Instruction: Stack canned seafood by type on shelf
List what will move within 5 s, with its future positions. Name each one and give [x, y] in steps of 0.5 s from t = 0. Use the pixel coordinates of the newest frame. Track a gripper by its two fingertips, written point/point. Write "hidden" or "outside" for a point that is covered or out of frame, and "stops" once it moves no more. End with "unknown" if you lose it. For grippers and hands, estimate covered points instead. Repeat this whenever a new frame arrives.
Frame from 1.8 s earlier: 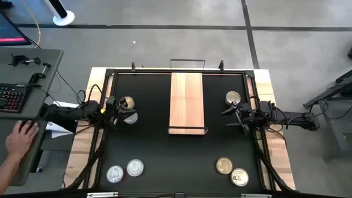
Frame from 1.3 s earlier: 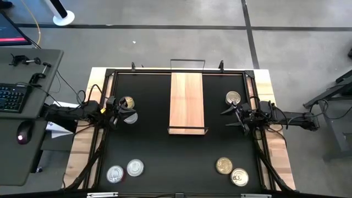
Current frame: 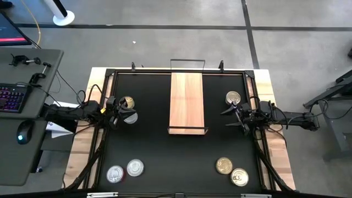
left gripper: [136, 112]/[127, 100] [136, 112]/[127, 100] [136, 112]/[127, 100] [136, 112]/[127, 100] [136, 112]/[127, 100] [136, 112]/[127, 100] [133, 107]/[124, 97] [128, 100]/[121, 94] [144, 126]/[133, 114] [142, 149]/[131, 138] [145, 150]/[134, 139]
right gripper: [220, 114]/[225, 125] [220, 114]/[225, 125] [220, 114]/[225, 125] [220, 114]/[225, 125] [220, 114]/[225, 125] [220, 114]/[225, 125] [220, 114]/[225, 125] [220, 114]/[225, 125] [223, 111]/[227, 122] [226, 105]/[231, 115] [200, 128]/[209, 136]

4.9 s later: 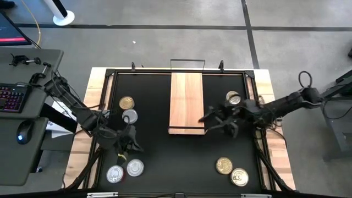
gold-lidded can: [224, 166] [224, 166] [224, 166] [224, 166] [224, 166] hidden hidden hidden [185, 158] stops
left gripper: [144, 151]/[133, 139] [151, 147]/[139, 136] [154, 145]/[142, 134] [157, 143]/[144, 133] [159, 143]/[145, 133] [161, 146]/[147, 136] [163, 149]/[149, 139] [166, 150]/[153, 140] [172, 150]/[159, 141] [180, 154]/[168, 146] [180, 155]/[170, 147]
right gripper: [198, 121]/[206, 130] [206, 155]/[218, 158] [212, 162]/[224, 165] [218, 163]/[229, 167] [220, 164]/[230, 169] [215, 165]/[226, 169] [211, 166]/[222, 170] [198, 161]/[207, 167] [185, 154]/[189, 161] [190, 156]/[193, 159] [188, 152]/[190, 159]

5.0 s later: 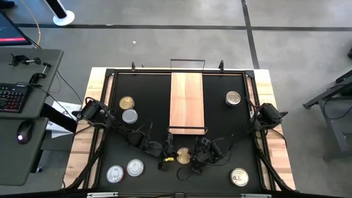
gold-lidded can: [184, 156] [180, 158] [176, 152] [175, 144] [175, 144] [175, 146] hidden hidden hidden [187, 144] [200, 102]
left gripper: [180, 155]/[170, 147] [179, 157]/[171, 149] [173, 155]/[170, 145] [153, 156]/[152, 145] [142, 154]/[141, 143] [140, 148]/[140, 137] [140, 146]/[141, 135] [140, 145]/[140, 133] [142, 140]/[139, 128] [143, 137]/[138, 124] [142, 138]/[137, 124]
right gripper: [188, 152]/[190, 159] [182, 154]/[184, 160] [179, 151]/[180, 157] [177, 144]/[178, 150] [176, 143]/[178, 149] [175, 144]/[177, 150] [171, 146]/[173, 152] [171, 148]/[173, 154] [179, 149]/[181, 156] [188, 141]/[190, 149] [199, 99]/[202, 105]

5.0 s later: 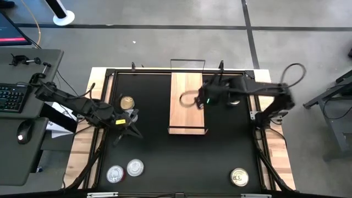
gold-lidded can: [200, 102] [205, 85] [199, 78] [197, 78] [195, 78] [196, 79] [197, 79] [191, 78] stops
left gripper: [142, 138]/[137, 124] [150, 113]/[140, 109] [156, 93]/[149, 101] stops
right gripper: [199, 99]/[202, 105] [205, 84]/[208, 88] [200, 77]/[203, 81] [198, 76]/[201, 81] [196, 76]/[199, 80] [195, 76]/[199, 81] [195, 78]/[199, 82] [194, 76]/[197, 80] [193, 75]/[196, 79] stops

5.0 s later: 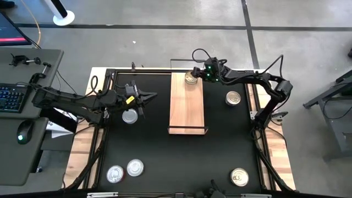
silver can: [130, 116] [130, 116] [130, 116] [130, 116] [130, 116] [132, 119] [142, 132] [164, 152] [178, 161] stops
left gripper: [157, 93]/[148, 101] [157, 94]/[148, 101] [157, 95]/[148, 102] [134, 121]/[136, 108] [131, 124]/[133, 109] [132, 127]/[135, 112] [140, 140]/[146, 125] [163, 153]/[158, 145] [176, 161]/[171, 155] [175, 164]/[171, 156] [171, 165]/[168, 156]
right gripper: [191, 73]/[195, 78] [189, 75]/[193, 79] [185, 79]/[190, 81] [187, 79]/[196, 81] [191, 88]/[201, 90] [199, 98]/[210, 100] [200, 123]/[212, 125] [195, 163]/[206, 166] [190, 161]/[193, 171] [188, 158]/[185, 168] [184, 158]/[182, 168]

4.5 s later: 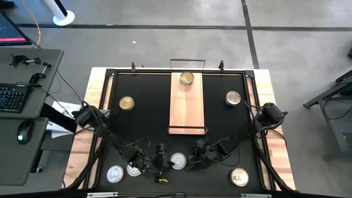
silver can: [178, 161] [176, 161] [175, 161] [174, 162] hidden hidden hidden hidden [158, 135] hidden [200, 96]
left gripper: [175, 164]/[171, 156] [171, 165]/[168, 156] [166, 166]/[164, 156] [162, 166]/[160, 156] [156, 161]/[150, 155] [151, 157]/[142, 154] [151, 158]/[142, 155] [148, 156]/[138, 151] [145, 138]/[134, 133] [158, 138]/[148, 133] [167, 131]/[156, 125]
right gripper: [188, 158]/[185, 168] [184, 158]/[182, 168] [179, 159]/[179, 167] [175, 160]/[176, 167] [168, 161]/[171, 168] [163, 162]/[166, 169] [161, 165]/[164, 171] [160, 158]/[164, 165] [162, 126]/[165, 132] [183, 99]/[187, 104] [199, 94]/[203, 100]

